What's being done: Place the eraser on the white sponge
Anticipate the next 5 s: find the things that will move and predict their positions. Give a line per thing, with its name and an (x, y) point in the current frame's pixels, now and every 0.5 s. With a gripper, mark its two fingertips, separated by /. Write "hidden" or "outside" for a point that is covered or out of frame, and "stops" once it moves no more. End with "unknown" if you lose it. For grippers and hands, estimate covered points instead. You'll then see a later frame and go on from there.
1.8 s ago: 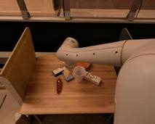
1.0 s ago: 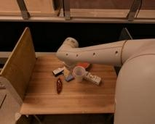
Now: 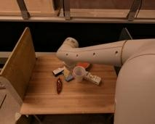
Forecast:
robot's right gripper: (67, 76)/(76, 63) (66, 77)/(75, 63) (56, 83)/(60, 69) (57, 80)/(56, 67) (59, 77)/(55, 66) (58, 75)/(54, 65) (60, 78)/(55, 67) (60, 78)/(56, 71) (59, 73)/(58, 72) (59, 72)/(58, 72) (58, 70)/(58, 69)

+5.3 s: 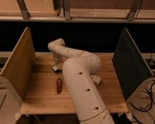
black and white eraser: (60, 67) (59, 66) (58, 65) (59, 66) (60, 67) (61, 67) (61, 67) (60, 67) (61, 69) (63, 73) (62, 74)
blue sponge: hidden hidden (65, 70) (66, 72) (67, 74) stops
robot's right gripper: (57, 68)/(57, 67) (56, 67)/(56, 66) (55, 65)/(55, 64) (56, 68)/(56, 67) (59, 67)/(58, 67) (59, 68)/(58, 67) (58, 66)/(57, 65) (56, 64)/(56, 63) (57, 69)/(57, 68) (61, 73)/(61, 72) (58, 77)/(57, 72)

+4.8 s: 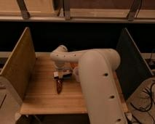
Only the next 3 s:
dark red toy sausage: (59, 86) (63, 85) stops
robot's right gripper: (60, 75)/(59, 73) (58, 77)/(57, 72) (59, 77)/(58, 72) (59, 77)/(58, 72) (58, 76)/(58, 73) (59, 79)/(57, 69) (59, 80)/(57, 68)

